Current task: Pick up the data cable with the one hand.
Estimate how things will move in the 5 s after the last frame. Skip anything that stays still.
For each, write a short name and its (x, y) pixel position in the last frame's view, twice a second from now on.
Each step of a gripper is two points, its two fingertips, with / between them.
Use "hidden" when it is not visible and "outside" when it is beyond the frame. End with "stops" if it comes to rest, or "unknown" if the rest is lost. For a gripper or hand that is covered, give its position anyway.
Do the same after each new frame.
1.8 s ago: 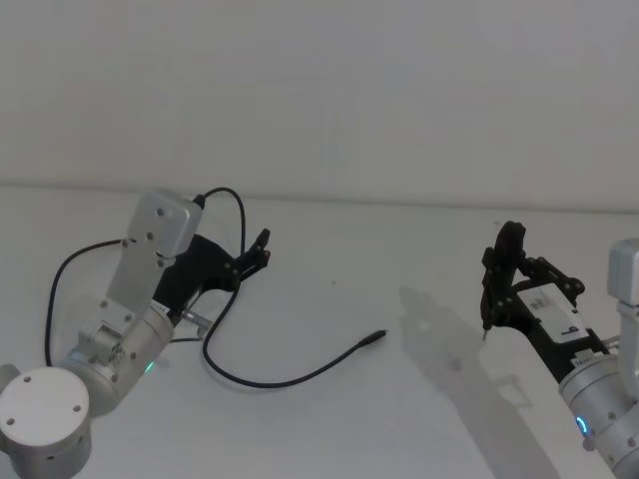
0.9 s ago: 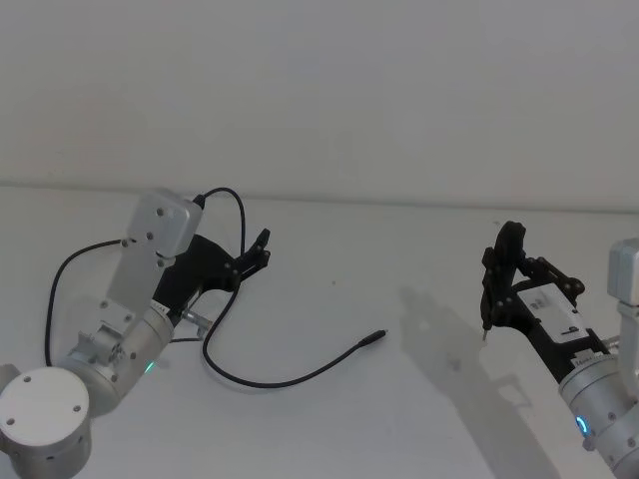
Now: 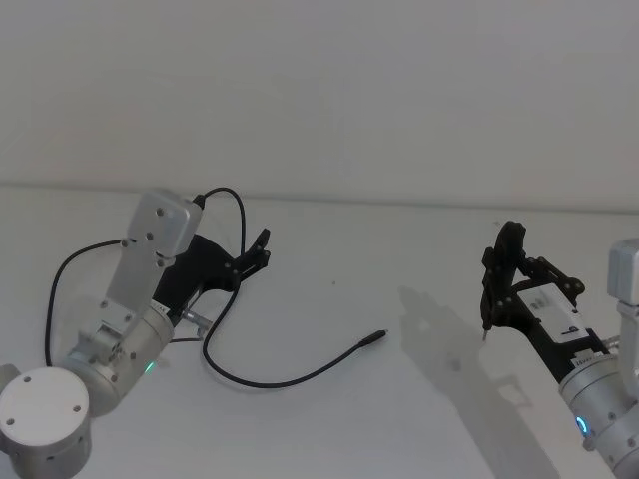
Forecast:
robot's left gripper: (202, 200)/(264, 234) (202, 200)/(264, 234) (211, 202)/(271, 241) (242, 217)/(292, 271) (268, 252)/(304, 318) (275, 300)/(301, 370) (277, 324)/(303, 391) (279, 324)/(308, 387) (283, 320)/(314, 380) (289, 322)/(321, 380) (293, 322)/(325, 380)

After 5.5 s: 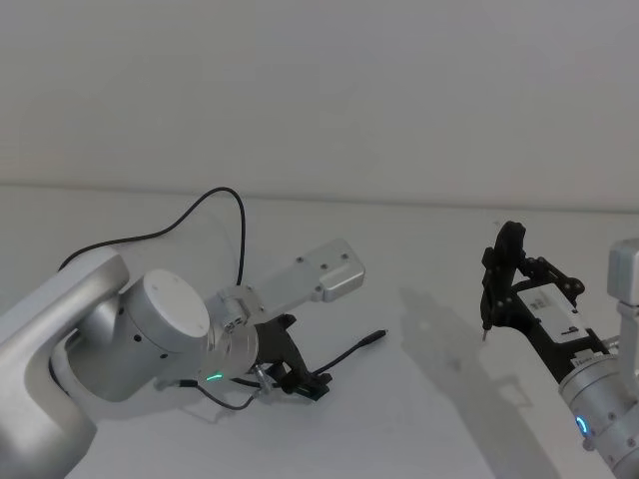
black data cable: (208, 297) (205, 294) (201, 290) (199, 288) (200, 287) (209, 286) (215, 285) stops
black electric screwdriver: (500, 272) (500, 272) (500, 272) (500, 272) (500, 269) (501, 251) (505, 228) (494, 219) (481, 214) (473, 211) (467, 209)
robot's left gripper: (290, 322)/(323, 380) (291, 327)/(319, 374) (298, 339)/(310, 360) (301, 347)/(304, 352) (303, 345)/(306, 349) (317, 331)/(320, 335) (317, 322)/(319, 327) (316, 319)/(318, 324) stops
robot's right gripper: (490, 248)/(509, 244) (490, 248)/(509, 244) (490, 248)/(509, 244) (490, 248)/(509, 244) (490, 247)/(509, 243) (492, 225)/(512, 221) (500, 198)/(520, 195) (495, 185)/(514, 182) (474, 185)/(492, 183) (464, 181)/(481, 179) (462, 177)/(479, 175)

